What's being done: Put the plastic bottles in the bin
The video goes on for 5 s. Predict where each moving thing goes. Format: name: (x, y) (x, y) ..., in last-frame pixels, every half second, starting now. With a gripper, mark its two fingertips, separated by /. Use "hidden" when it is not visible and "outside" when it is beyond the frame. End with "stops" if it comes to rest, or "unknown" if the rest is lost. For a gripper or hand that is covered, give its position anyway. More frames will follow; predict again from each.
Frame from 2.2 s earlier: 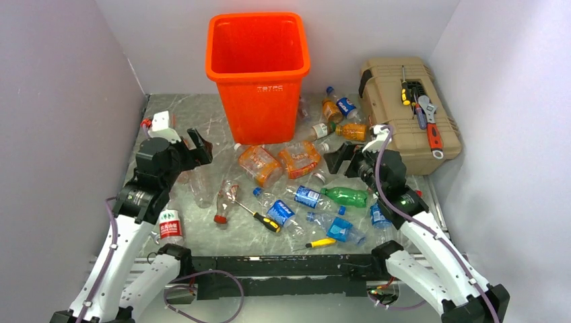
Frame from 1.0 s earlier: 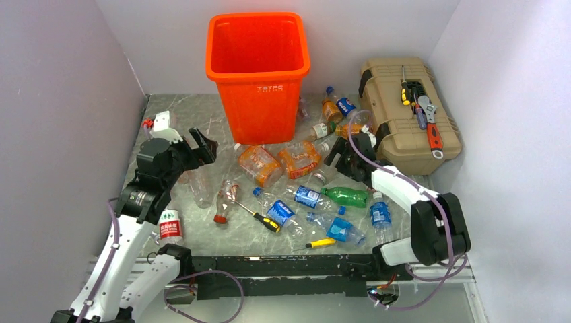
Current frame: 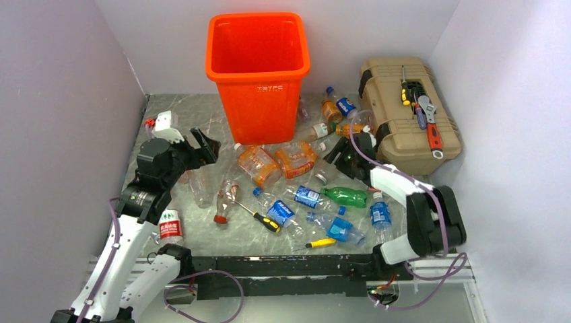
clear wide-mouth plastic jar: (329, 162) (325, 157) (307, 153) (294, 151) (292, 149) (288, 148) (282, 153) (282, 167) (280, 182) stops
robot's left gripper: (193, 147)/(218, 142) (209, 144)/(231, 146) (261, 157)/(272, 174) (278, 155)/(287, 174) (287, 157)/(294, 172) (290, 161)/(297, 172) (275, 152)/(286, 168) (262, 166)/(261, 191) (274, 166)/(261, 177) (275, 166)/(261, 175) (278, 167)/(266, 178)
robot's right gripper: (326, 158)/(340, 168) (324, 151)/(336, 152) (310, 149)/(312, 142) (299, 151)/(300, 143) (299, 149)/(303, 141) (292, 152)/(297, 144) (291, 152)/(305, 142) (309, 175)/(325, 159) (286, 196)/(301, 183) (277, 196)/(292, 184) (273, 208)/(284, 193)

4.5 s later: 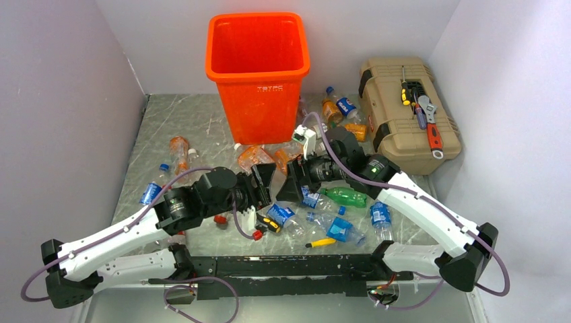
clear wide-mouth plastic jar: (278, 182) (278, 183) (292, 174) (313, 159) (314, 155) (313, 154) (312, 154) (302, 139) (263, 67) (242, 59) hidden
robot's left gripper: (275, 166)/(261, 175) (278, 168)/(266, 178) (273, 153)/(266, 177) (276, 142)/(296, 167) (304, 145)/(318, 154) (309, 147)/(320, 156) (309, 145)/(322, 158) (310, 146)/(321, 157) (254, 48)/(278, 61) (217, 27)/(238, 29) (212, 34)/(240, 36)
robot's right gripper: (277, 196)/(291, 184) (273, 208)/(284, 194) (289, 196)/(300, 182) (298, 181)/(311, 166) (297, 175)/(310, 160) (294, 174)/(307, 159) (293, 175)/(305, 160) (292, 179)/(309, 161) (316, 174)/(337, 164) (319, 188)/(340, 180) (324, 186)/(347, 180)

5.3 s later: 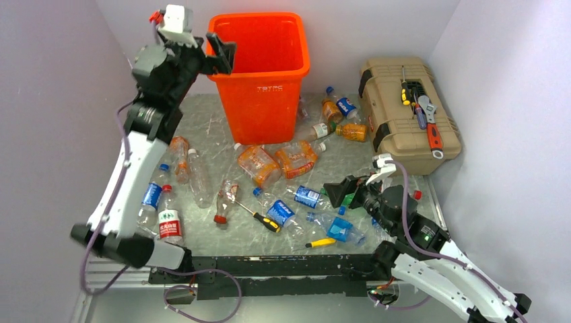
green plastic bottle: (345, 196) hidden hidden (345, 196) (345, 196) (345, 196) (343, 201) (342, 205) (341, 201) (326, 174) (304, 173)
robot's left gripper: (203, 39)/(235, 43) (216, 147)/(241, 154) (230, 159)/(252, 165) (231, 159)/(252, 165) (231, 159)/(252, 165) (232, 159)/(253, 165) (233, 160)/(254, 166) (235, 161)/(255, 167) (235, 161)/(255, 167) (239, 146)/(256, 151) (283, 133)/(291, 147)
robot's right gripper: (325, 183)/(348, 178) (309, 192)/(333, 186) (302, 200)/(325, 191) (300, 199)/(320, 188) (302, 197)/(325, 186) (343, 176)/(366, 186) (336, 192)/(359, 200) (328, 198)/(350, 204) (329, 199)/(346, 203) (318, 172)/(331, 161) (290, 182)/(298, 169)

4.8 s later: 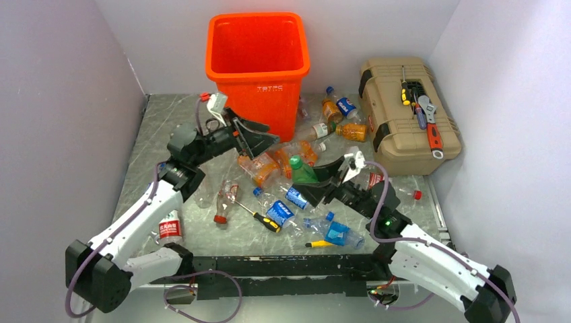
green plastic bottle: (304, 174) (303, 171) (302, 170) (295, 159) (260, 85) (240, 41) hidden hidden hidden hidden hidden
robot's left gripper: (269, 127)/(279, 138) (296, 146)/(303, 165) (300, 153)/(305, 167) (302, 155)/(304, 161) (260, 52)/(269, 59) (231, 20)/(239, 22) (240, 35)/(248, 37) (255, 49)/(275, 57) (206, 78)/(236, 95) (220, 158)/(243, 165) (223, 159)/(244, 166)
robot's right gripper: (294, 183)/(303, 169) (292, 177)/(300, 165) (288, 179)/(296, 167) (283, 178)/(296, 162) (315, 179)/(333, 171) (317, 192)/(337, 185) (323, 191)/(344, 187) (324, 191)/(346, 187) (329, 181)/(355, 182) (350, 175)/(375, 188) (367, 183)/(384, 204)

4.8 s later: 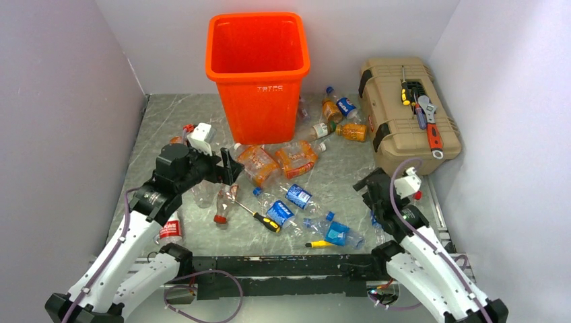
blue-label bottle with white cap: (381, 222) (376, 223) (371, 223) (360, 215) (349, 207) (340, 207) (330, 207) (338, 197) (343, 187) (349, 179) (350, 179)
robot's left gripper: (221, 158)/(243, 165) (226, 160)/(246, 168) (227, 161)/(247, 170) (230, 163)/(250, 172) stops
robot's right gripper: (361, 182)/(378, 202) (372, 189)/(391, 208) (360, 202)/(381, 215) (344, 211)/(368, 220) (340, 186)/(357, 192) (331, 176)/(356, 183) (333, 195)/(358, 200) (321, 203)/(347, 202) (332, 195)/(359, 193) (338, 188)/(364, 187) (322, 191)/(347, 194)

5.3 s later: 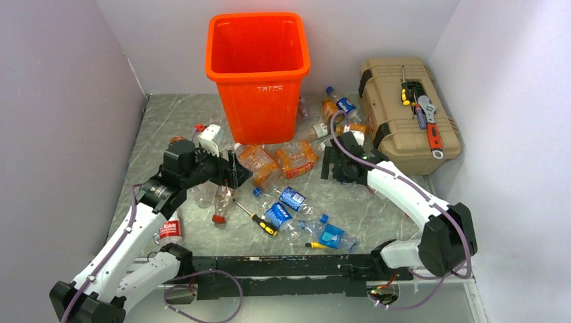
blue-label bottle with white cap: (352, 179) (351, 179) (347, 178) (329, 167) (301, 160) (295, 159) (294, 158) (264, 68) hidden hidden hidden
robot's left gripper: (233, 165)/(252, 172) (233, 165)/(252, 173) (233, 165)/(252, 173) (219, 155)/(242, 158) (257, 118)/(266, 130) (288, 134)/(293, 148) (291, 136)/(293, 141) (246, 43)/(255, 49) (234, 3)/(242, 5) (242, 25)/(266, 31) (191, 73)/(223, 84)
robot's right gripper: (327, 175)/(353, 179) (338, 177)/(364, 182) (337, 196)/(360, 201) (320, 184)/(336, 183) (292, 192)/(302, 180) (286, 190)/(296, 176) (281, 193)/(296, 173) (304, 180)/(323, 169) (319, 182)/(342, 177) (325, 182)/(349, 179) (312, 184)/(339, 180)

